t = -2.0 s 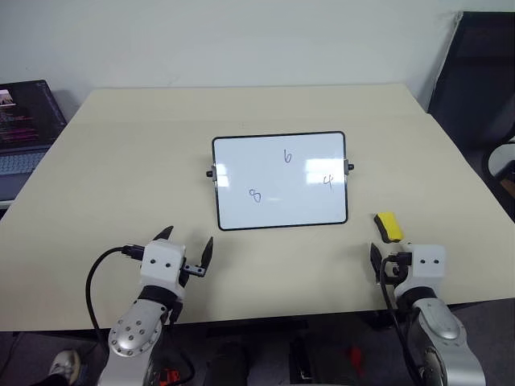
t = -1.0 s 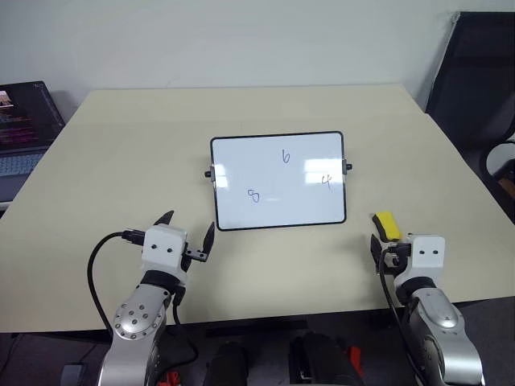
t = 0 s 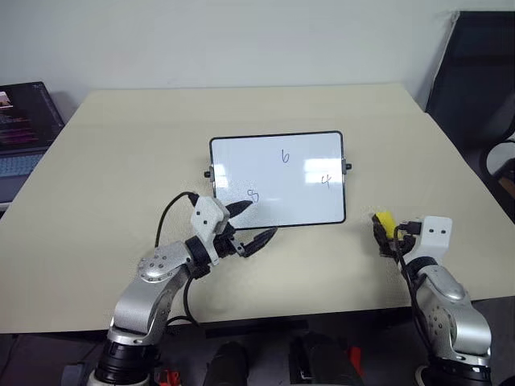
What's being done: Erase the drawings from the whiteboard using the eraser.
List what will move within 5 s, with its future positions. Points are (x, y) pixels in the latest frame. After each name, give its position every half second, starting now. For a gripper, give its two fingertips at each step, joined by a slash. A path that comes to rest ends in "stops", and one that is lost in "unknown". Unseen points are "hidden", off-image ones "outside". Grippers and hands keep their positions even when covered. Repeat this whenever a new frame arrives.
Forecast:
yellow and black eraser: (388, 227) (386, 226) (386, 226) (387, 226) (388, 226) (382, 217) (362, 191) (342, 174) (340, 182) (337, 190) (332, 184)
left gripper: (253, 202)/(278, 228) (273, 218)/(292, 249) (277, 220)/(295, 252) (280, 221)/(296, 255) (278, 220)/(295, 254) (276, 214)/(295, 245) (274, 202)/(296, 229) (275, 194)/(297, 221) (278, 193)/(301, 220) (282, 191)/(304, 220) (282, 189)/(305, 217)
right gripper: (374, 223)/(409, 223) (373, 217)/(408, 217) (373, 216)/(406, 216) (371, 215)/(402, 214) (376, 217)/(396, 215) (370, 209)/(391, 207) (349, 185)/(370, 183) (330, 168)/(350, 165) (327, 177)/(347, 173) (324, 185)/(344, 180) (319, 178)/(339, 175)

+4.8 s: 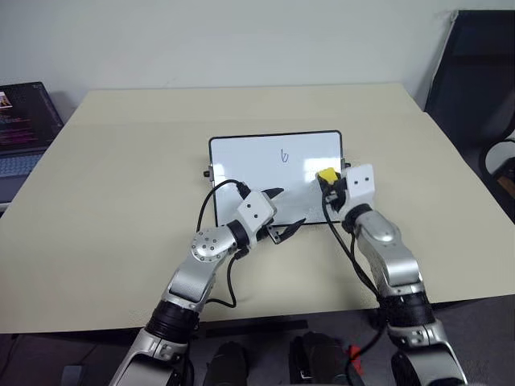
yellow and black eraser: (331, 182) (333, 187) (335, 192) (318, 182) (296, 161) (293, 157) (303, 178) (297, 169) (297, 172) (311, 182) (312, 182)
left gripper: (284, 189)/(307, 218) (280, 188)/(303, 217) (276, 188)/(299, 215) (266, 179)/(290, 205) (256, 170)/(281, 196) (254, 169)/(280, 194) (254, 170)/(281, 194) (254, 171)/(280, 195) (253, 173)/(279, 197) (238, 187)/(267, 208) (227, 202)/(257, 221)
right gripper: (318, 176)/(338, 173) (320, 182)/(340, 178) (321, 188)/(342, 182) (305, 179)/(325, 171) (284, 160)/(302, 151) (281, 155)/(299, 147) (291, 175)/(308, 168) (285, 167)/(303, 159) (284, 171)/(302, 163) (298, 180)/(316, 172) (300, 181)/(317, 171)

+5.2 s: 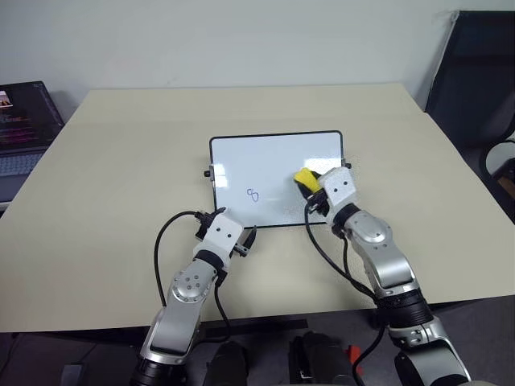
yellow and black eraser: (308, 183) (272, 184) (254, 189) (264, 198) (281, 201) (268, 199) (258, 207) (278, 201) (308, 201) (382, 192) (404, 211)
left gripper: (225, 207)/(256, 226) (223, 207)/(253, 226) (219, 206)/(251, 224) (218, 204)/(250, 220) (219, 198)/(252, 215) (222, 199)/(253, 216) (219, 199)/(251, 216) (220, 198)/(253, 215) (227, 196)/(258, 214) (283, 191)/(311, 219) (315, 219)/(330, 257)
right gripper: (295, 182)/(312, 171) (260, 184)/(275, 172) (241, 191)/(255, 178) (252, 201)/(265, 188) (270, 202)/(282, 190) (256, 200)/(269, 187) (247, 211)/(257, 196) (268, 203)/(278, 190) (295, 201)/(309, 189) (369, 189)/(389, 183) (391, 206)/(411, 203)

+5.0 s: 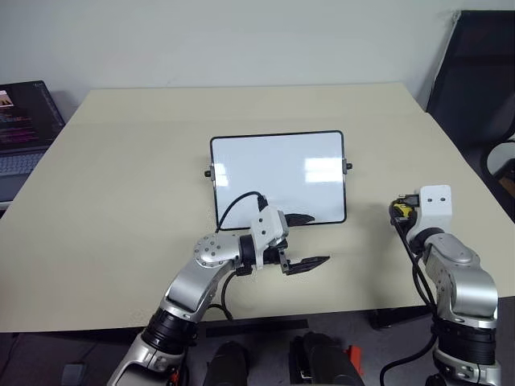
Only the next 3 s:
yellow and black eraser: (404, 211) (392, 212) (385, 213) (377, 216) stops
left gripper: (315, 219)/(330, 257) (306, 221)/(319, 259) (301, 218)/(315, 255) (300, 217)/(315, 253) (276, 212)/(295, 243) (220, 216)/(250, 234) (188, 232)/(223, 243)
right gripper: (391, 206)/(411, 203) (380, 207)/(400, 203) (373, 206)/(395, 202) (361, 206)/(396, 201) (369, 206)/(406, 202) (374, 222)/(412, 219) (364, 245)/(401, 241)

